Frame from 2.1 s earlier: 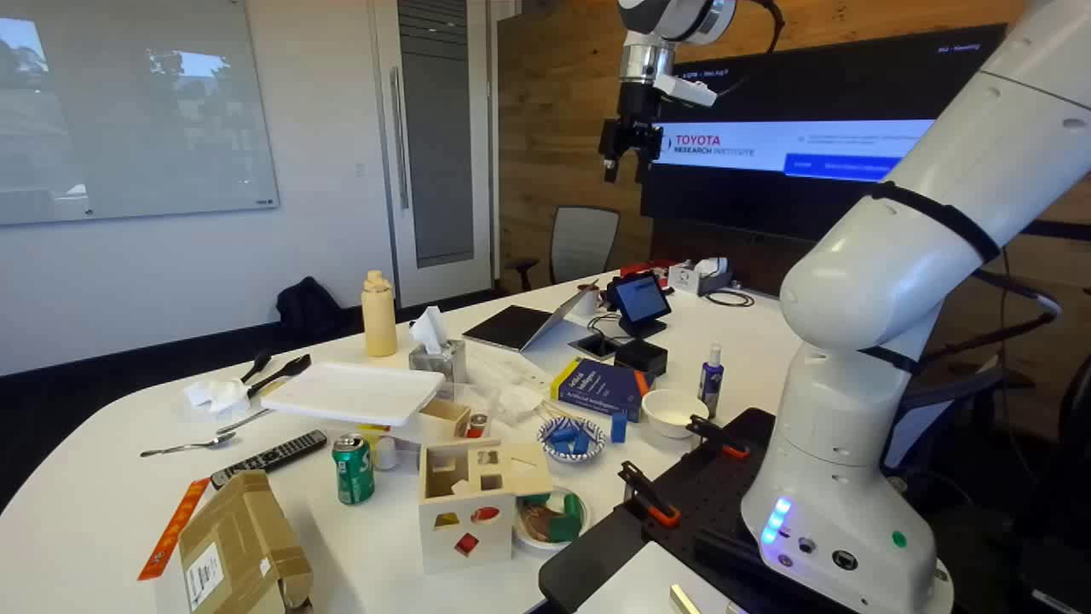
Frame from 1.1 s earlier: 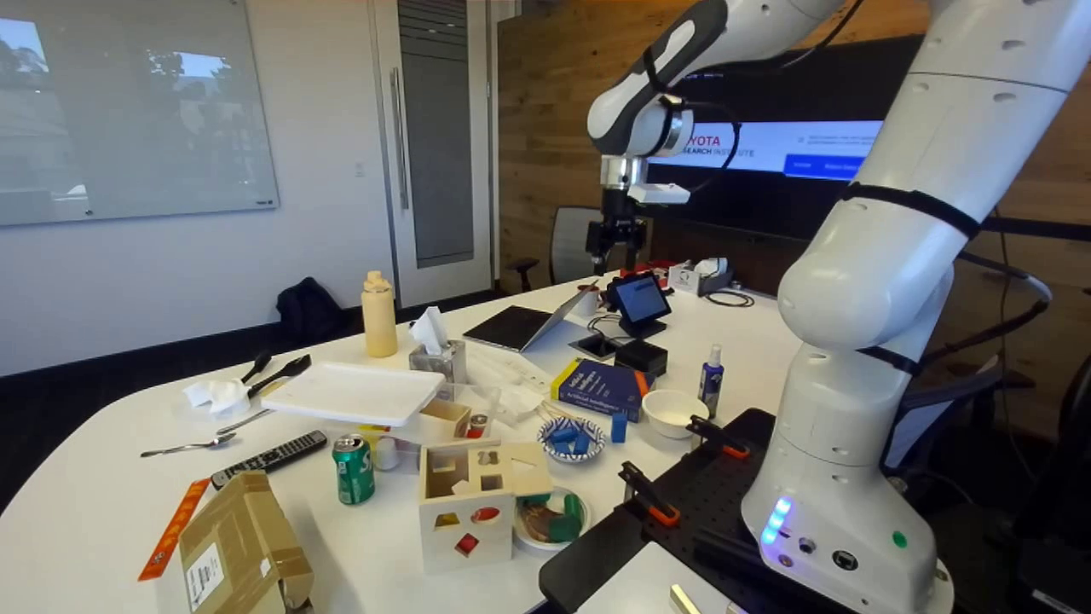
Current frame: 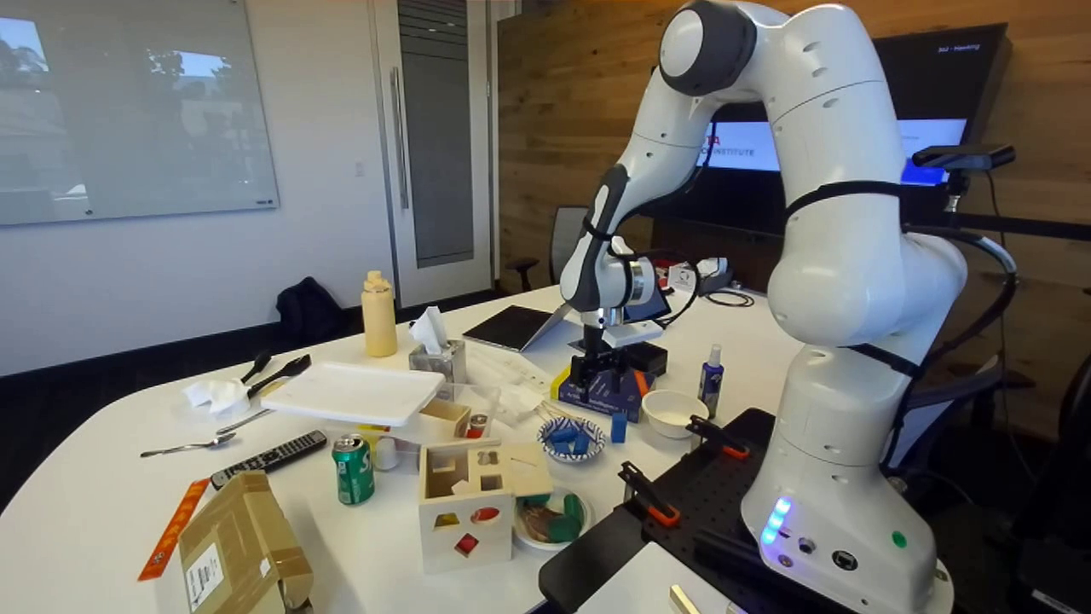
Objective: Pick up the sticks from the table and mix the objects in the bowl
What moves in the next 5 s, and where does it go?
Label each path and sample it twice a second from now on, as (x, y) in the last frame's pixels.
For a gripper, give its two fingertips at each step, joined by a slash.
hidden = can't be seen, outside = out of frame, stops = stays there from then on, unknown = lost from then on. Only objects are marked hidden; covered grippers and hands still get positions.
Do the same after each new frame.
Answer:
wooden chopsticks: (564, 418) (564, 418) (564, 418) (564, 418) (564, 418) (560, 408) (555, 383) (594, 382) (602, 410) (596, 424) (594, 421)
gripper: (614, 392)/(586, 401) (601, 407)/(573, 416) (594, 411)/(566, 420) (585, 416)/(567, 423) (577, 423)/(575, 424) (574, 419)/(572, 420) (576, 393)/(575, 393) (623, 369)/(621, 370) (633, 393)/(631, 394) (619, 405)/(617, 406) (613, 401)/(611, 402)

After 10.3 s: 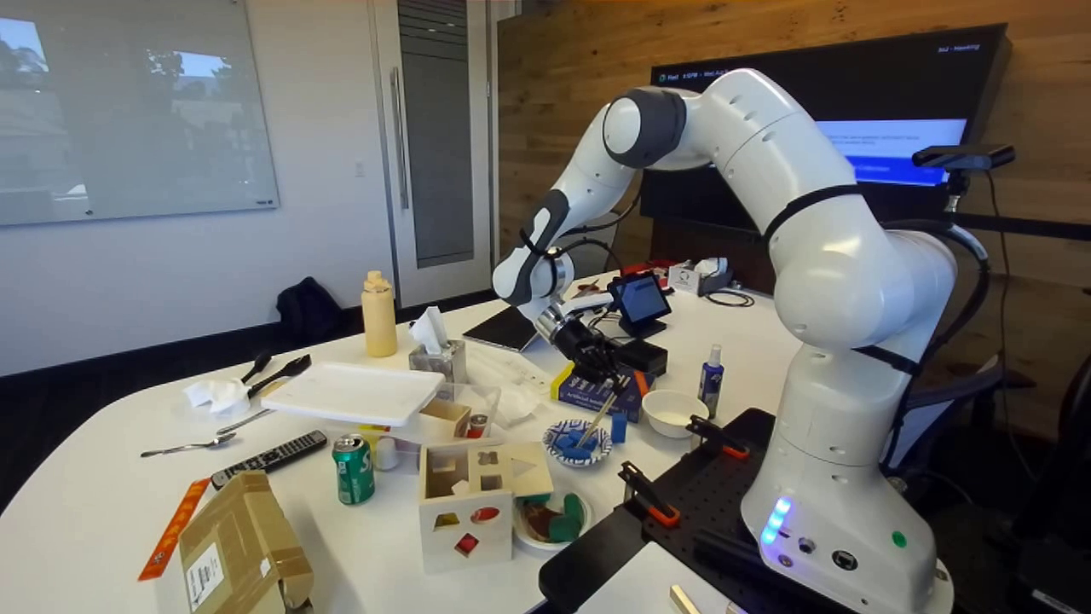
wooden chopsticks: (598, 418) (601, 414) (601, 408) (582, 382) (571, 373) (566, 392) (564, 404) (563, 413) (562, 422) stops
gripper: (623, 394)/(622, 395) (619, 392)/(617, 393) (627, 389)/(625, 390) (604, 382)/(602, 383) (592, 365)/(590, 366) (591, 392)/(590, 393) (590, 402)/(589, 403) (588, 413)/(587, 415) (590, 423)/(589, 425) (595, 415)/(584, 432) (591, 404)/(573, 430)

